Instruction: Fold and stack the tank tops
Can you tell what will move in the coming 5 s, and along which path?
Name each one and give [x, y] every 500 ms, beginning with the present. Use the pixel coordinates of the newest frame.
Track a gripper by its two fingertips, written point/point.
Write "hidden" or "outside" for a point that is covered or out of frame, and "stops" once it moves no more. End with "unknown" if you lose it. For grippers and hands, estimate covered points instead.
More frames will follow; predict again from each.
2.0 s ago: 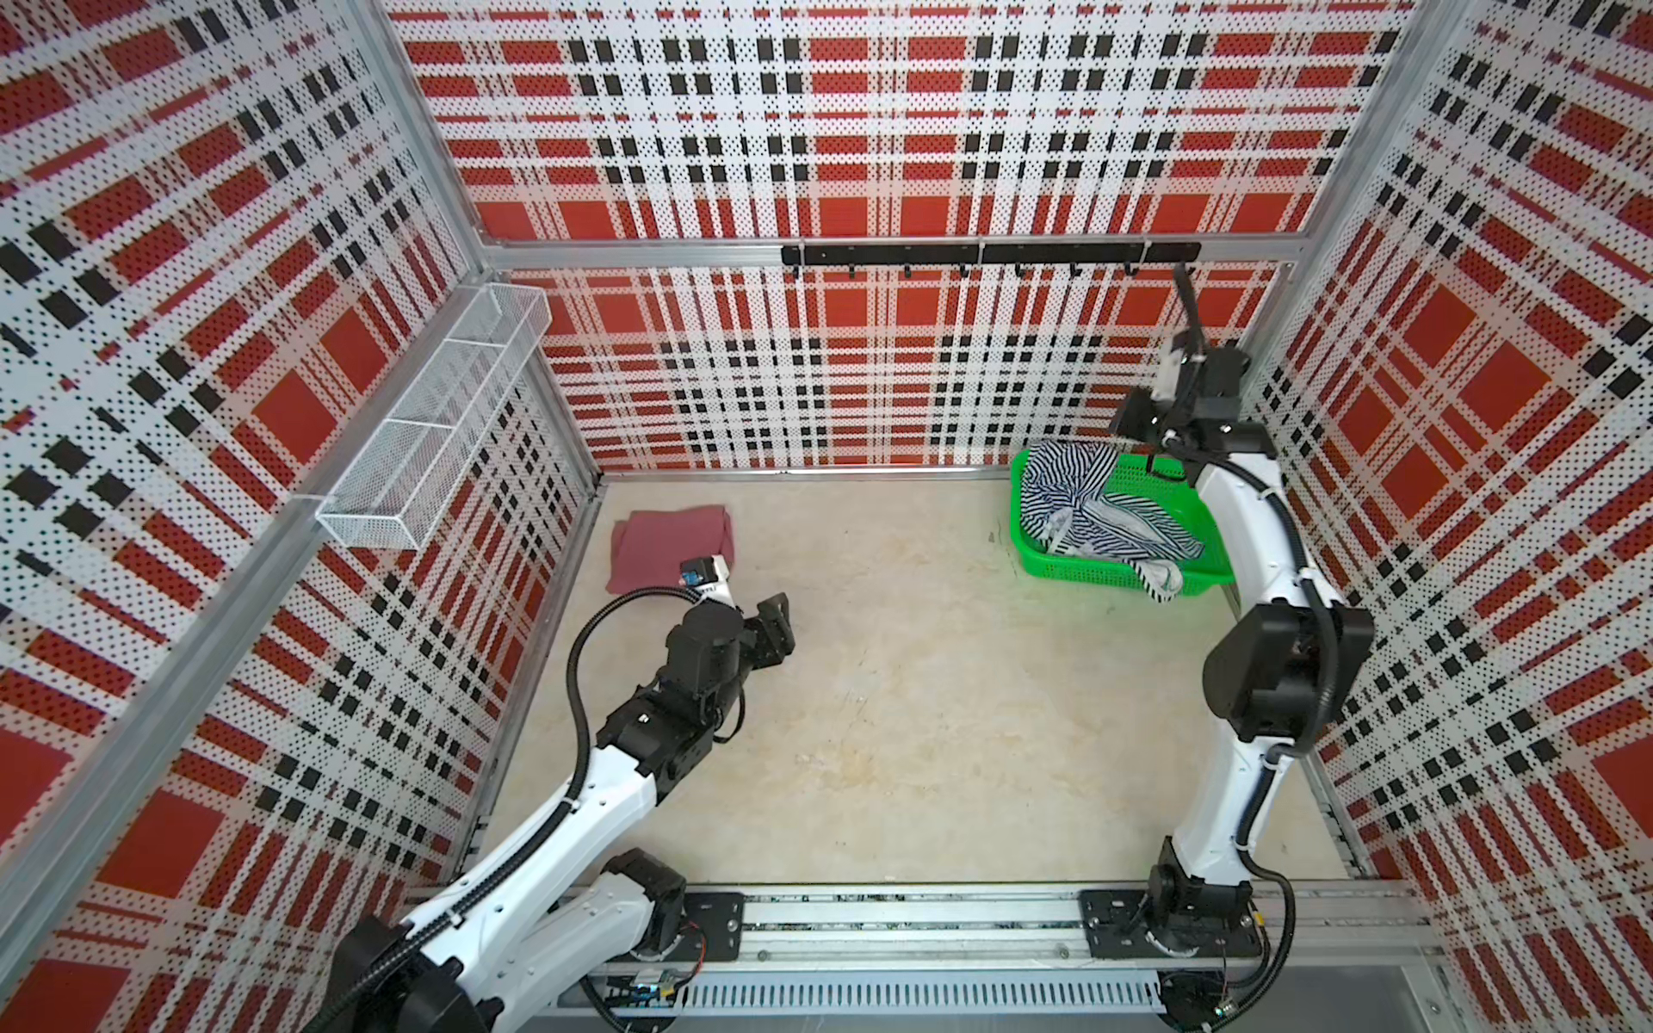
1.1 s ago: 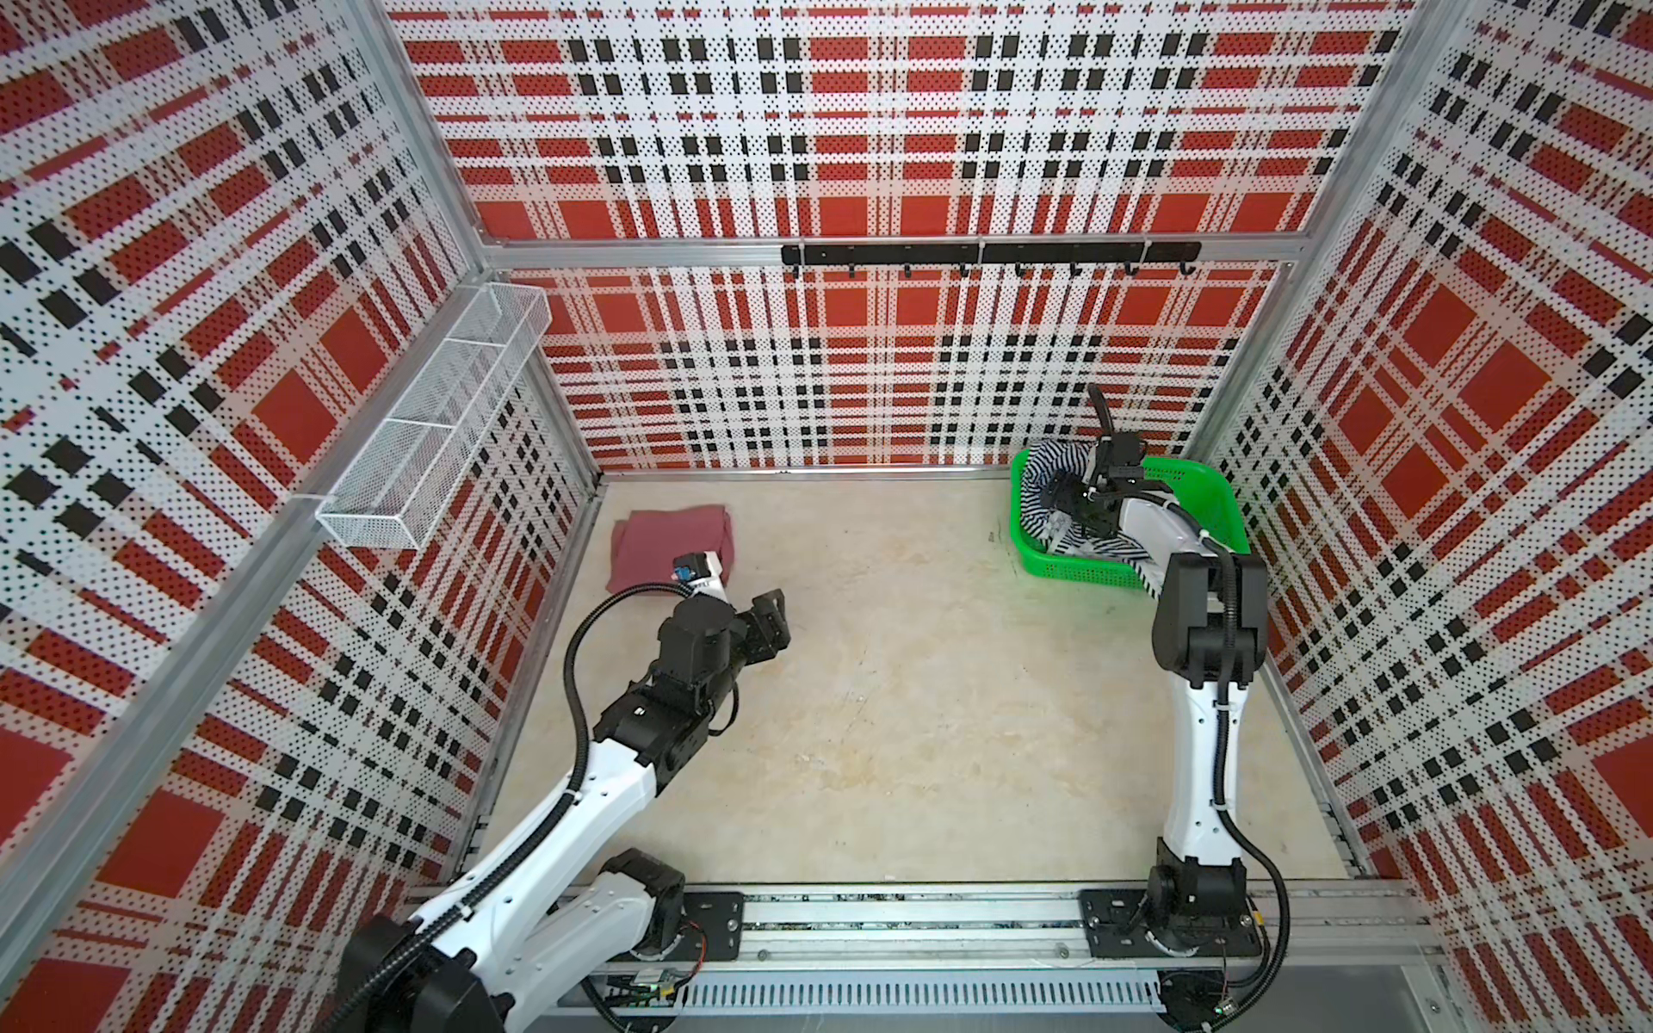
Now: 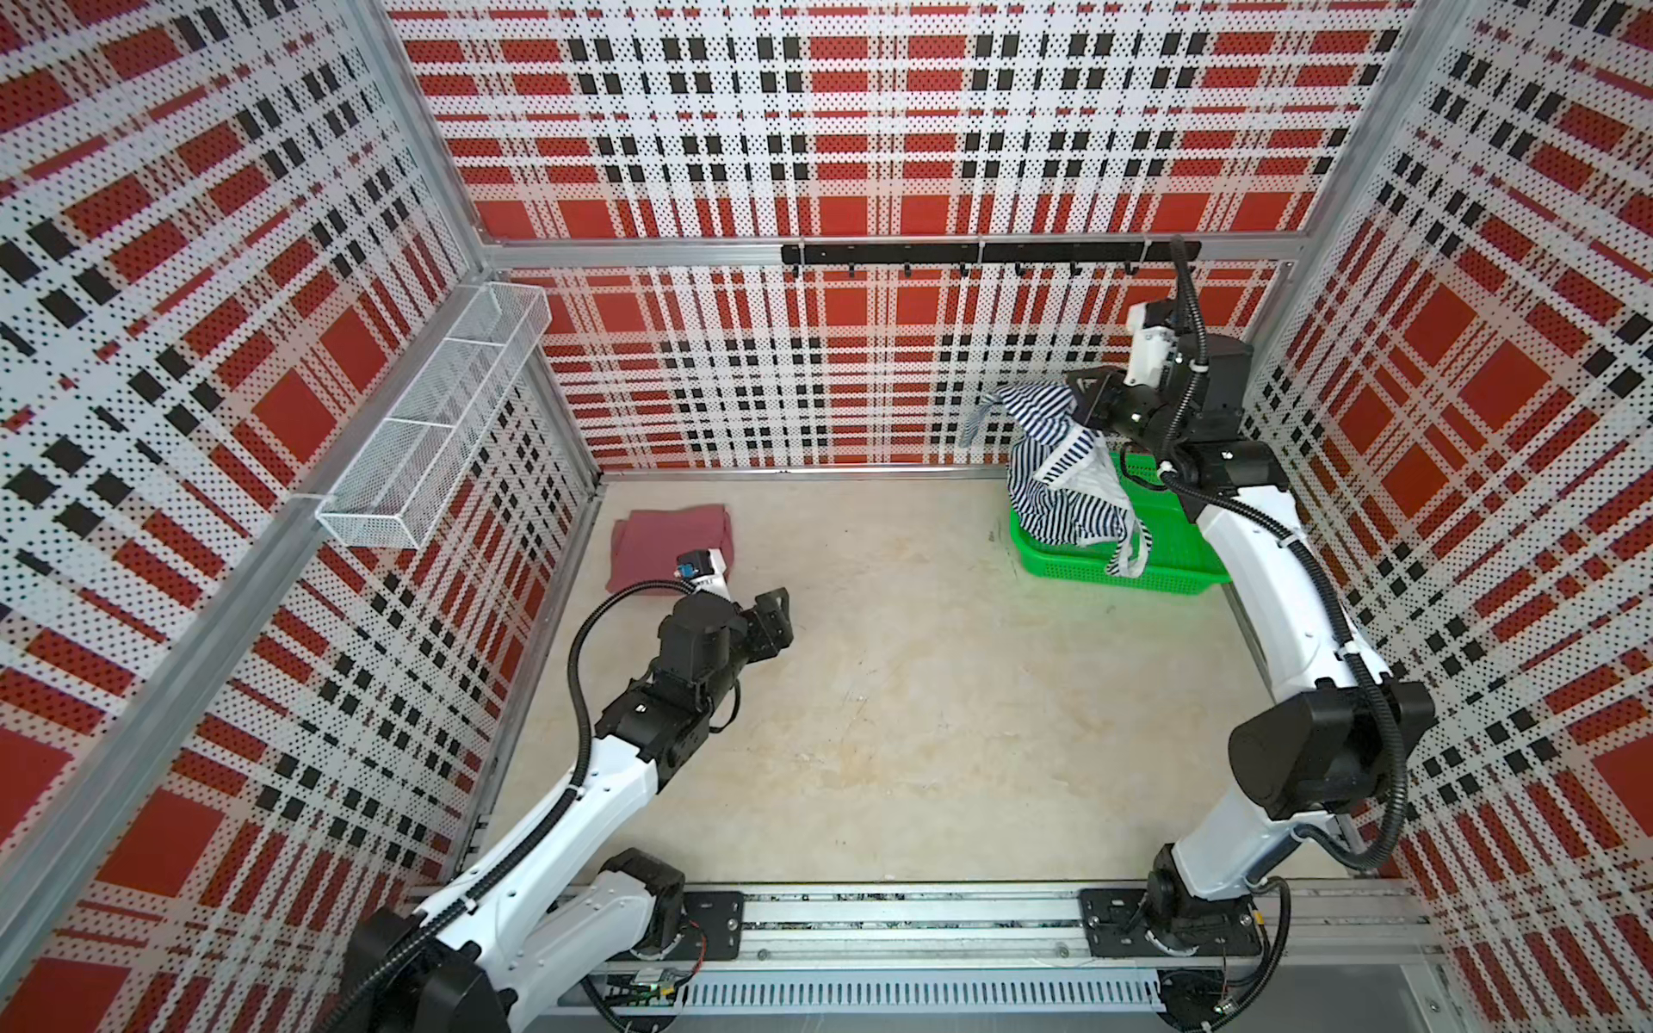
navy and white striped tank top: [1067, 475] [934, 528] [881, 594] [878, 643] [878, 644] [877, 644] [872, 638] [867, 632] [863, 625] [863, 612] [863, 599]
robot's left gripper: [738, 606]/[784, 593] [740, 604]/[783, 591] [746, 617]/[787, 603] [762, 667]/[795, 654] [771, 673]/[796, 662] [795, 651]/[796, 650] [786, 590]/[787, 589] [773, 576]/[774, 575] [771, 573]/[772, 572] [760, 578]/[760, 577] [772, 601]/[772, 601]
robot's right gripper: [1070, 377]/[1071, 377] [953, 415]/[954, 415] [960, 533]/[989, 536] [982, 585]/[1014, 587] [977, 600]/[1010, 602] [957, 633]/[991, 629] [930, 670]/[943, 668] [940, 555]/[961, 555] [885, 681]/[911, 675] [948, 586]/[964, 582] [970, 653]/[992, 653]

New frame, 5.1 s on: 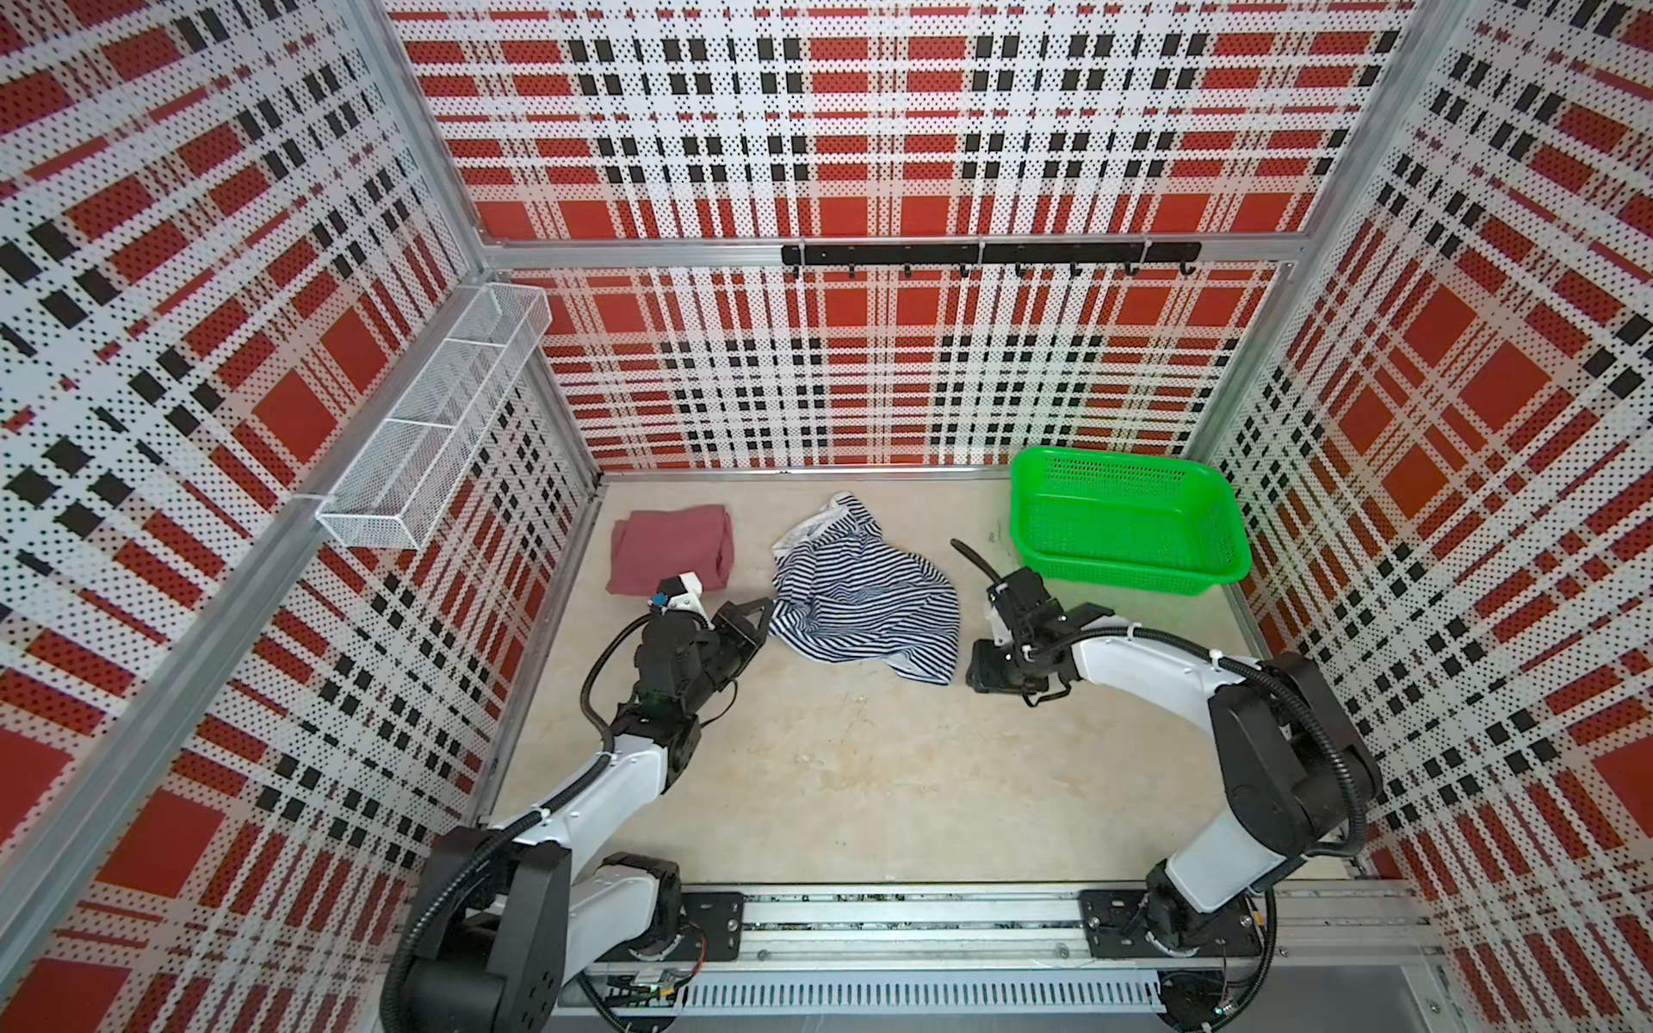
navy and white striped tank top: [863, 597] [855, 602] [855, 602] [855, 601] [855, 599] [840, 549] [819, 522] [856, 519] [869, 444] [864, 584] [871, 633]
robot's left gripper: [769, 603]/[769, 603] [710, 662]/[728, 642] [767, 679]/[800, 673] [754, 720]/[782, 716] [763, 680]/[764, 680] [691, 472]/[692, 472] [680, 407]/[681, 406] [741, 377]/[741, 377] [735, 463]/[735, 463] [763, 702]/[764, 701] [723, 683]/[748, 660]
robot's right gripper: [966, 680]/[990, 681] [936, 680]/[959, 686] [936, 670]/[962, 677] [934, 669]/[963, 676] [953, 656]/[954, 656] [1003, 485]/[1005, 485] [1053, 427]/[1055, 427] [993, 396]/[994, 396] [1014, 431]/[1016, 431] [1018, 665]/[1020, 665] [1043, 654]/[1068, 657]

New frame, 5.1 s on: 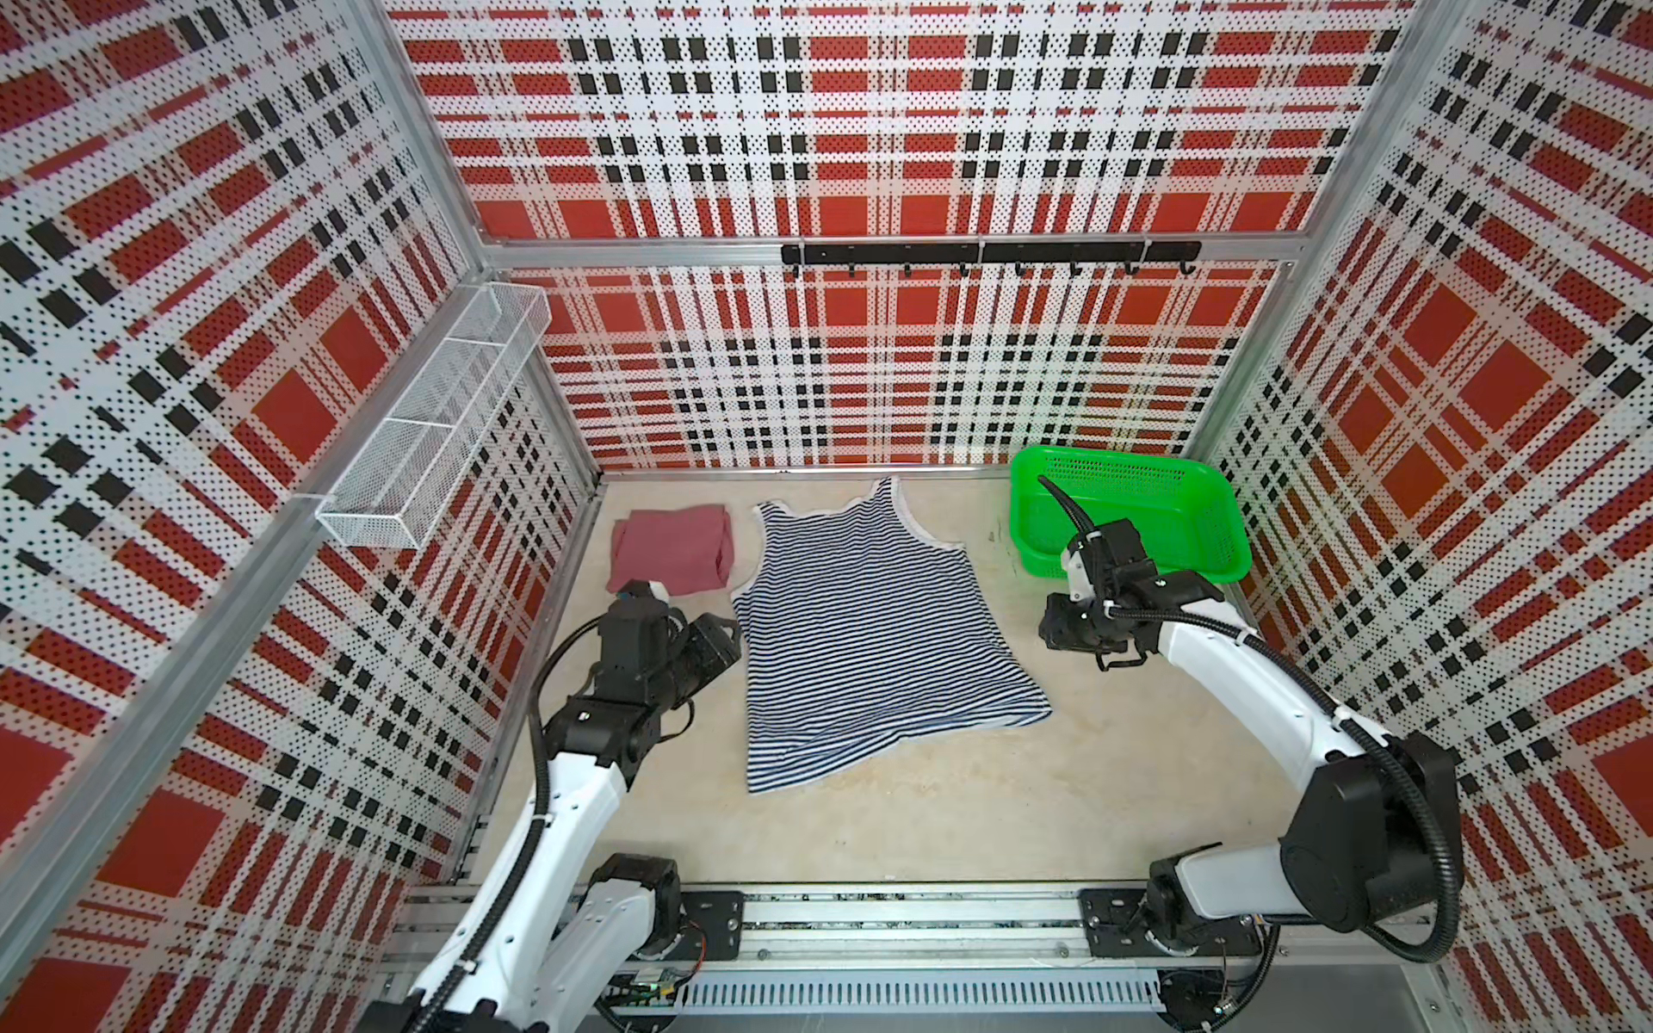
robot's left gripper: [714, 650]/[741, 629] [788, 634]/[814, 622] [803, 674]/[826, 662] [765, 687]/[786, 666] [801, 589]/[827, 577] [798, 589]/[822, 579] [783, 576]/[806, 565] [780, 579]/[803, 567] [791, 571]/[823, 565] [864, 698]/[890, 711] [874, 704]/[899, 716]
robot's right gripper: [1039, 633]/[1061, 635] [969, 693]/[981, 694] [982, 651]/[995, 652] [969, 590]/[984, 590] [971, 696]/[976, 695] [956, 720]/[960, 719] [971, 727]/[976, 726] [995, 709]/[1004, 709] [992, 692]/[1006, 693] [975, 682]/[984, 683] [957, 643]/[958, 643]

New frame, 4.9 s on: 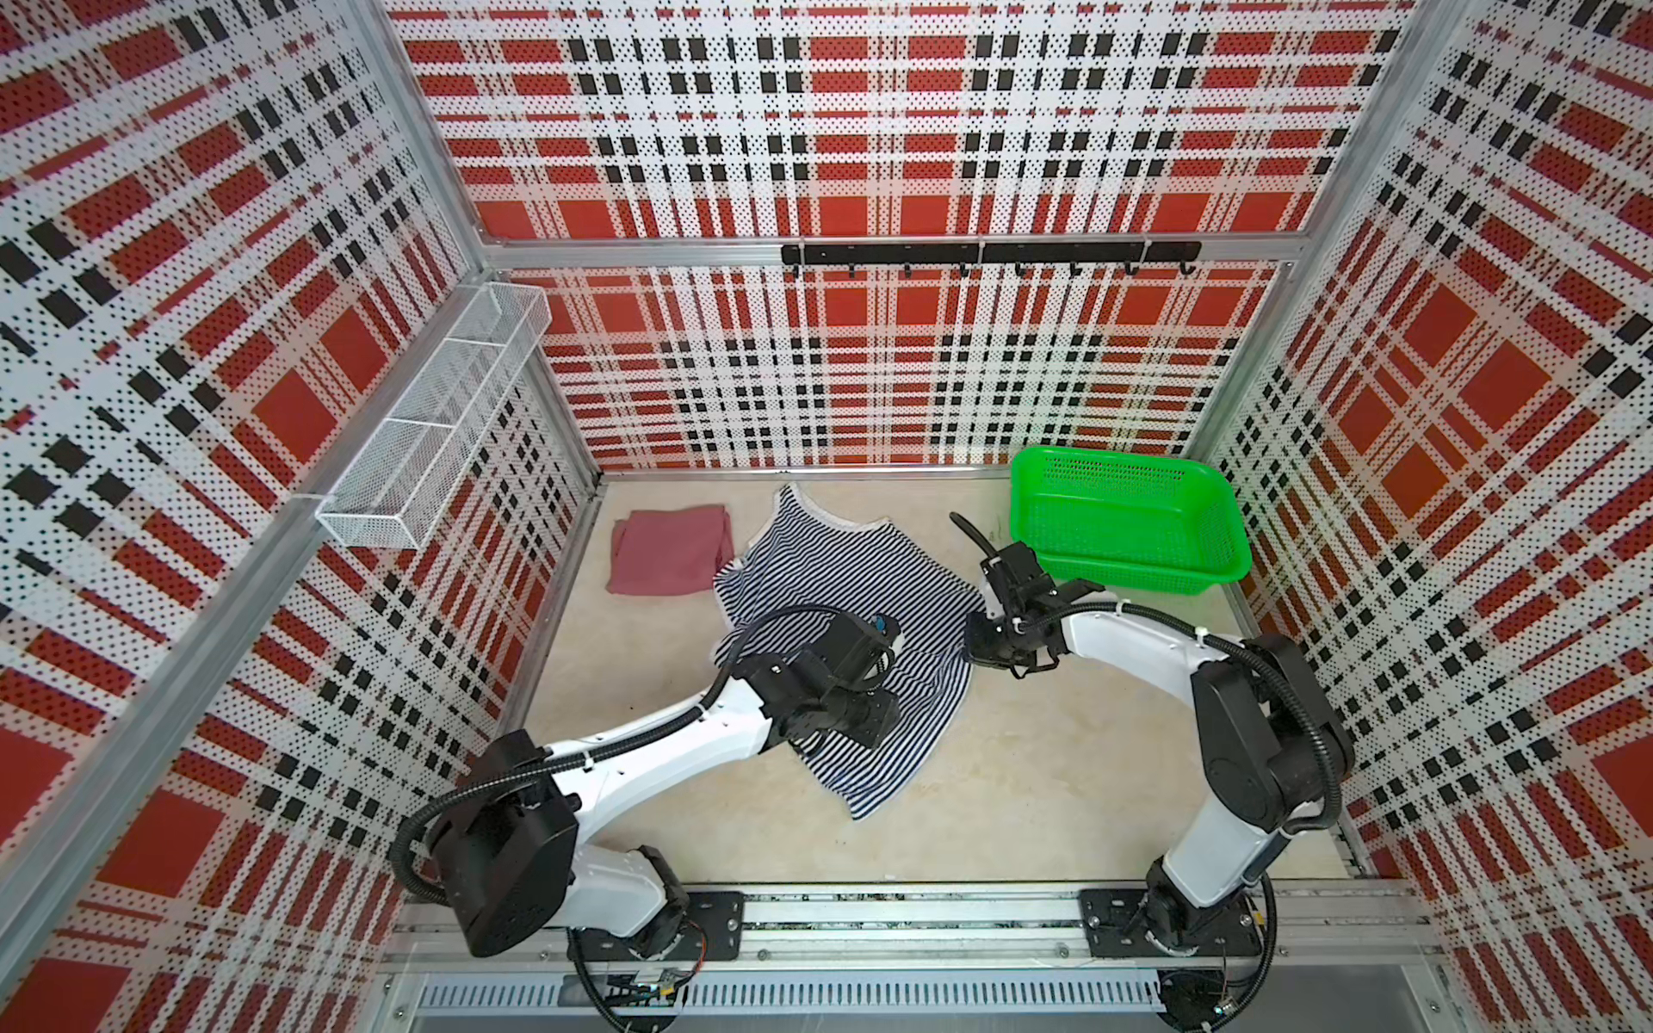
robot's left gripper: [873, 707]/[898, 720] [833, 673]/[861, 677] [815, 641]/[840, 638] [823, 626]/[846, 622] [823, 624]/[844, 619] [823, 622]/[844, 617] [823, 622]/[843, 617] [822, 622]/[843, 617] [822, 622]/[843, 617] [812, 632]/[834, 626] [797, 688]/[821, 681]
robot's right gripper: [968, 655]/[969, 656] [927, 637]/[937, 638] [948, 650]/[969, 654] [919, 676]/[945, 681] [914, 657]/[932, 661] [914, 650]/[922, 653] [946, 625]/[948, 627] [980, 688]/[982, 689] [1008, 680]/[1021, 685] [980, 678]/[996, 680] [935, 667]/[949, 668]

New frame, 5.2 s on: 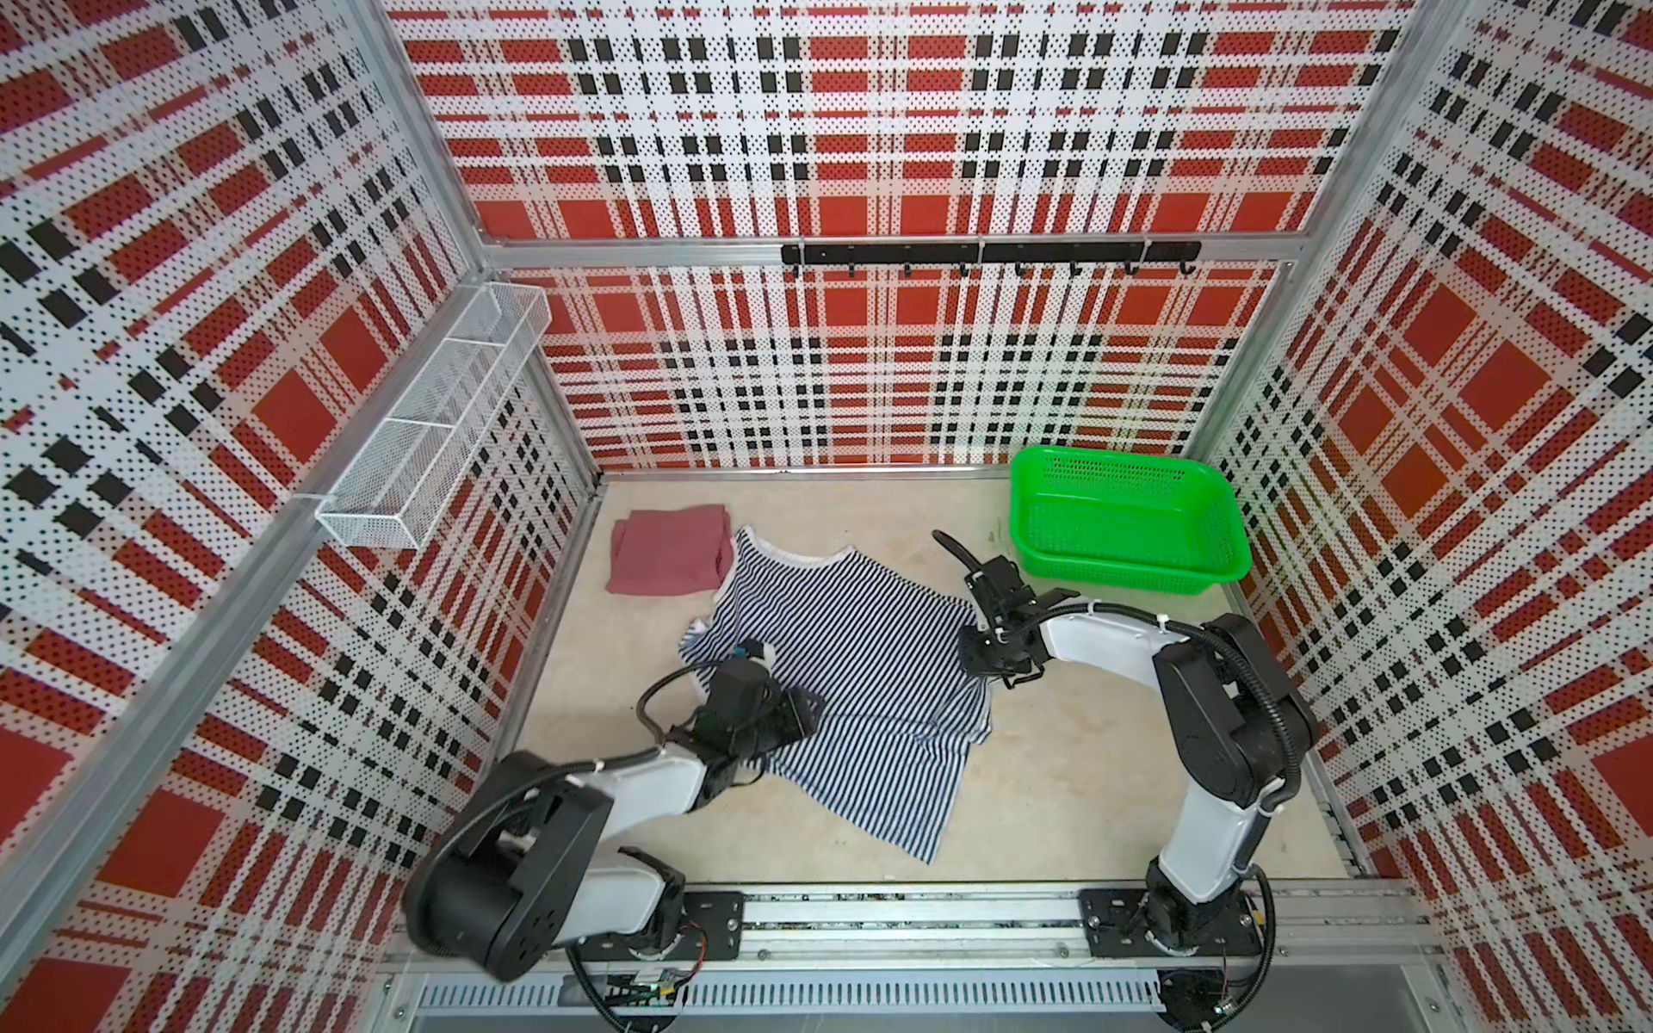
navy and white striped tank top: [855, 682] [860, 702] [859, 708] [849, 688] [839, 669] [842, 654] [845, 648] [843, 648] [841, 648] [846, 649] [861, 651]
folded maroon tank top: [671, 550] [671, 550] [671, 550] [671, 550] [671, 550] [671, 550] [671, 550] [671, 550] [673, 545] [659, 541] [625, 548]
robot's left gripper: [801, 719]/[824, 709] [793, 675]/[823, 659] [853, 596]/[877, 590] [798, 574]/[817, 564] [760, 566]/[778, 553] [755, 561]/[772, 547] [760, 552]/[803, 536] [729, 663]/[765, 647] [666, 554]/[693, 534] [646, 548]/[673, 530] [621, 559]/[653, 537]
robot's right gripper: [966, 664]/[981, 664] [992, 612]/[1013, 612] [971, 683]/[988, 683] [997, 641]/[1016, 641] [958, 606]/[971, 606] [967, 631]/[974, 632] [985, 615]/[1008, 616] [976, 677]/[993, 677] [934, 652]/[949, 653] [952, 650]/[968, 652] [972, 656]/[992, 660]

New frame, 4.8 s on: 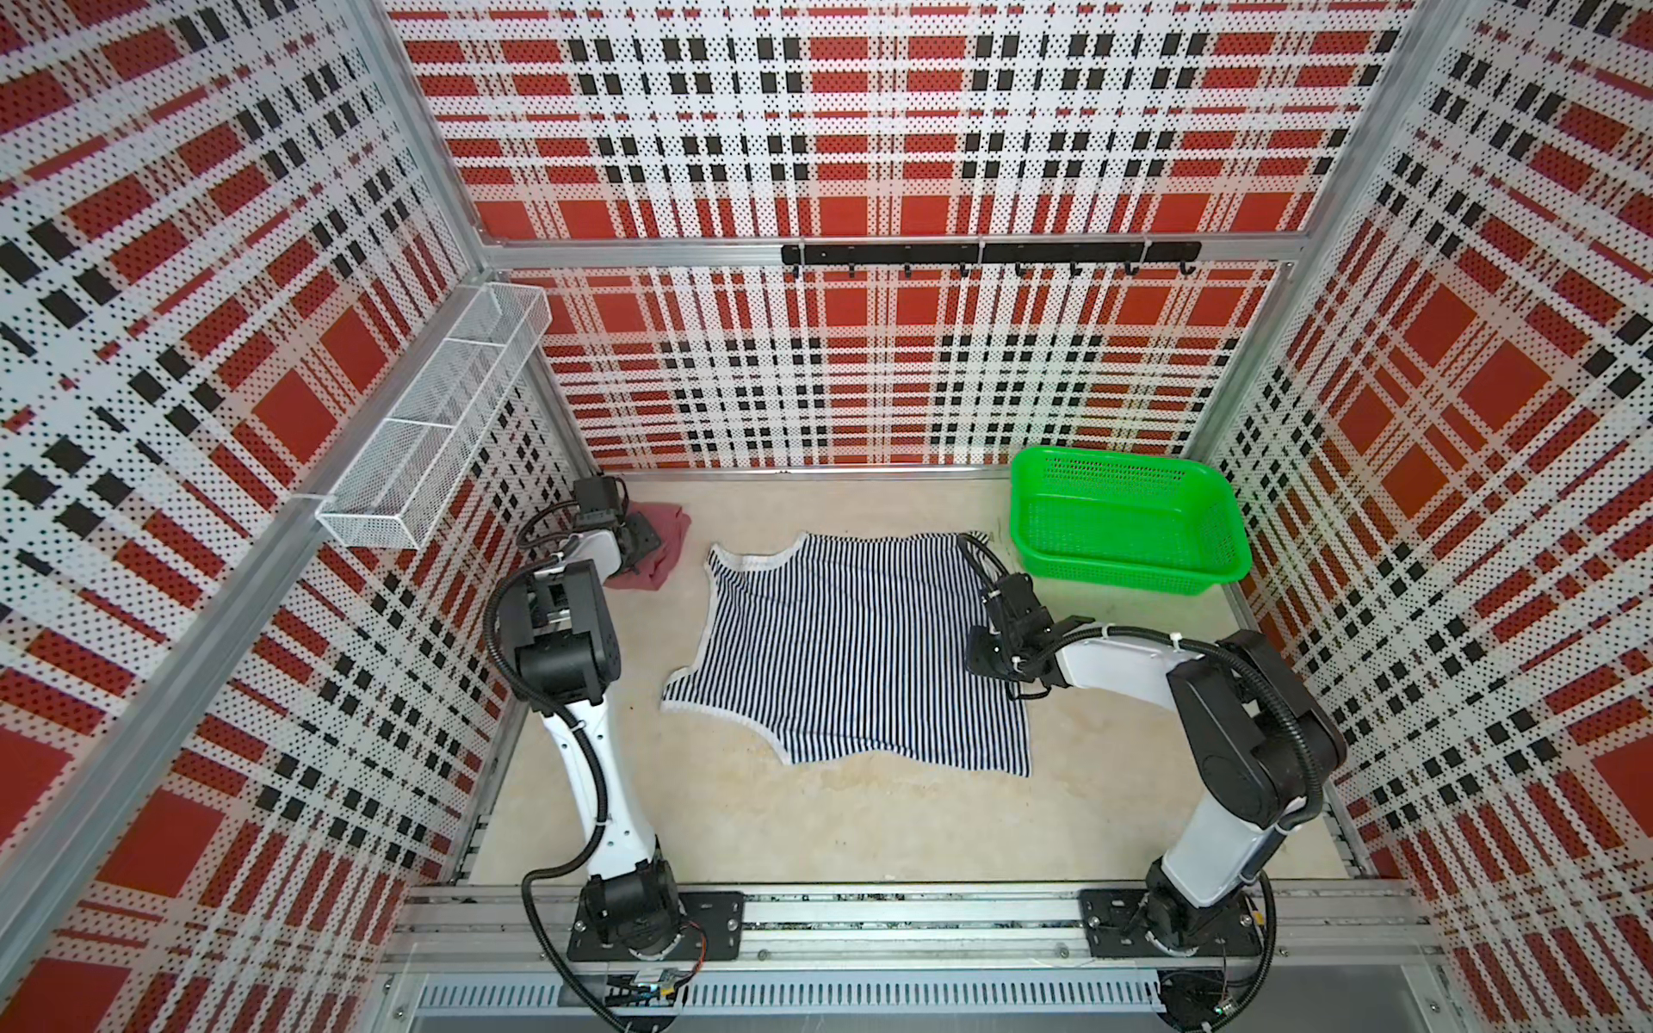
robot's left gripper: [622, 555]/[650, 536] [625, 545]/[665, 524] [719, 568]/[751, 554] [702, 570]/[738, 552] [768, 628]/[808, 619] [775, 779]/[814, 768] [778, 763]/[811, 752] [790, 754]/[804, 750] [773, 762]/[806, 753] [765, 776]/[796, 768] [773, 762]/[791, 757]
robot's right gripper: [971, 654]/[987, 658] [964, 623]/[989, 626] [971, 670]/[993, 673] [990, 665]/[1015, 668] [1023, 715]/[1051, 716] [1027, 749]/[1052, 748] [1023, 762]/[1047, 762] [1019, 777]/[1034, 778] [1029, 760]/[1032, 760] [1006, 786]/[1028, 785] [1014, 787]/[1021, 787]

